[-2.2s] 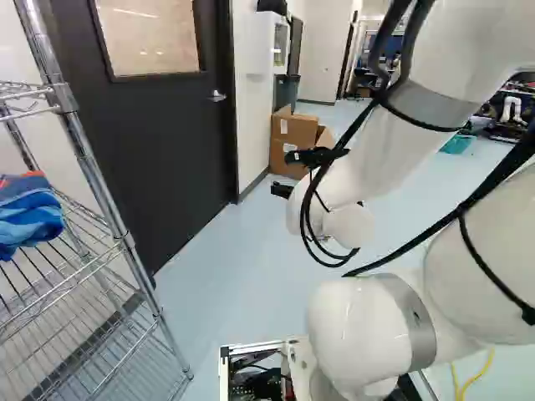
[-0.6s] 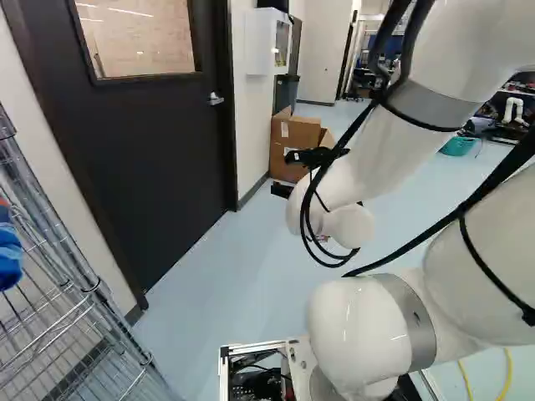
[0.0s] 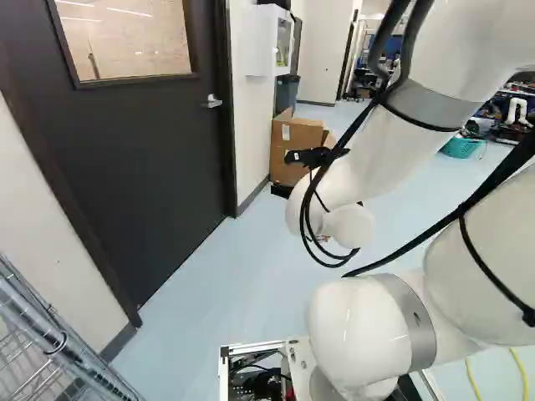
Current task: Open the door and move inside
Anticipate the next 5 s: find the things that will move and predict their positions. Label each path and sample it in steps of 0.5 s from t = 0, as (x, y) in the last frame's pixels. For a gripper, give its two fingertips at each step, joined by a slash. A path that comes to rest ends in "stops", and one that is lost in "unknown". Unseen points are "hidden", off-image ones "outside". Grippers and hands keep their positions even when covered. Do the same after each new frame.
dark door with window: (137, 120) (132, 124) (145, 126) (169, 126) (184, 129) (192, 134) (197, 138) stops
robot's right gripper: (277, 181)/(313, 180) (277, 181)/(313, 180) (277, 181)/(313, 180) (277, 181)/(313, 180) (277, 181)/(313, 180) (277, 181)/(313, 180) (277, 181)/(313, 180) (277, 181)/(313, 179) (277, 171)/(313, 170) (276, 159)/(313, 158) (276, 147)/(313, 146)

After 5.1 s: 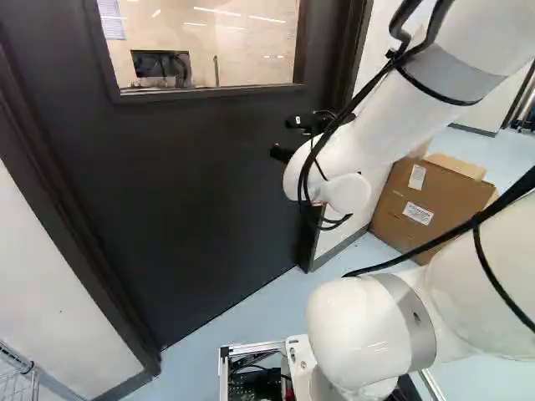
robot's right gripper: (276, 145)/(313, 144) (276, 132)/(313, 132) (279, 123)/(315, 121) (283, 126)/(319, 119) (284, 128)/(317, 115) (282, 129)/(313, 115) (280, 138)/(311, 125) (280, 147)/(310, 135) (279, 156)/(309, 144) (279, 164)/(307, 153) (281, 166)/(310, 156)

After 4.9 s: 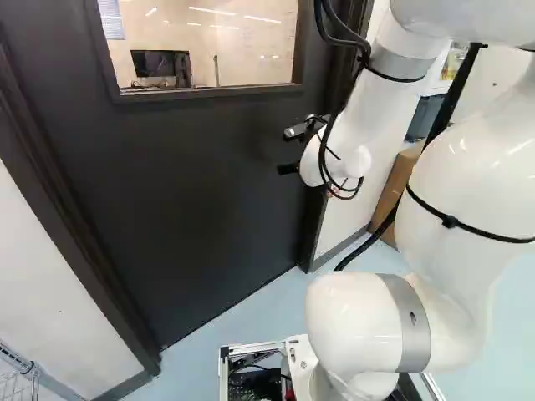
dark door with window: (198, 140) (198, 140) (198, 140) (196, 139) (193, 137) (190, 136) (187, 134) (184, 133) stops
robot's right gripper: (279, 167)/(308, 156) (288, 153)/(320, 146) (285, 142)/(316, 137) (277, 138)/(307, 133) (270, 135)/(298, 129) (262, 131)/(288, 126) (254, 129)/(279, 123) (247, 126)/(271, 121) (244, 128)/(269, 122) (239, 131)/(266, 125) (228, 134)/(254, 126)

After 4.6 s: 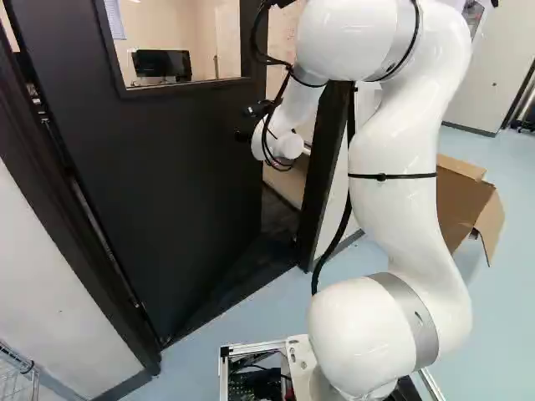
dark door with window: (183, 133) (181, 132) (179, 132) (173, 131) (169, 130) stops
robot's right gripper: (238, 132)/(264, 125) (226, 134)/(252, 126) (212, 135)/(238, 125) (201, 135)/(226, 124) (197, 135)/(222, 125) (200, 139)/(227, 128) (211, 140)/(239, 130) (225, 140)/(254, 133) (240, 141)/(271, 137) (252, 144)/(285, 141) (266, 146)/(299, 143)

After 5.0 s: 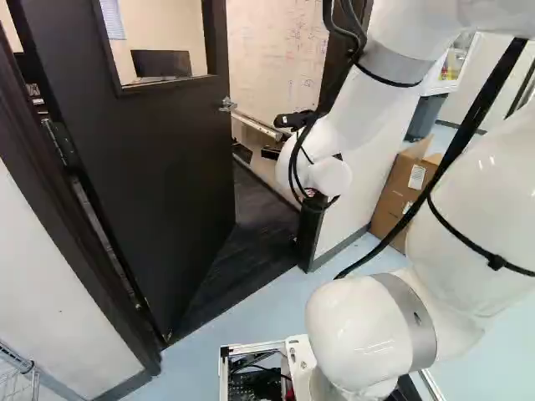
dark door with window: (168, 129) (168, 129) (168, 129) (169, 129) (171, 129) (172, 129) (196, 130) (219, 130) (245, 131) (270, 132) (277, 134)
robot's right gripper: (266, 146)/(299, 143) (280, 148)/(315, 147) (295, 150)/(331, 150) (305, 151)/(342, 151) stops

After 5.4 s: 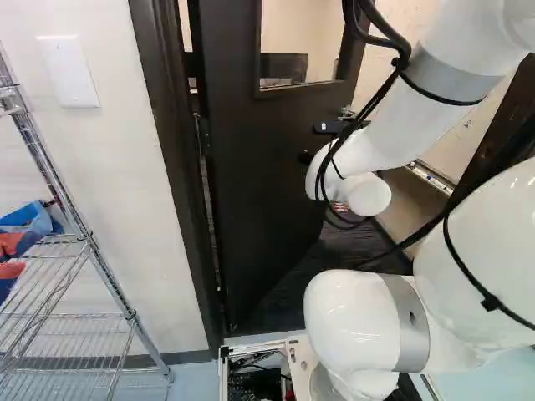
dark door with window: (280, 136) (281, 137) (283, 138) (284, 139) (281, 138) (276, 137) (267, 134) (257, 132) (245, 130) (232, 128) (223, 128)
robot's right gripper: (305, 151)/(342, 152) (305, 151)/(342, 152) (304, 150)/(341, 151) (301, 149)/(337, 150) (298, 145)/(333, 148) (287, 143)/(321, 145) (276, 141)/(309, 143) (266, 140)/(298, 140) (256, 138)/(287, 138) (244, 137)/(275, 136) (232, 137)/(262, 134)

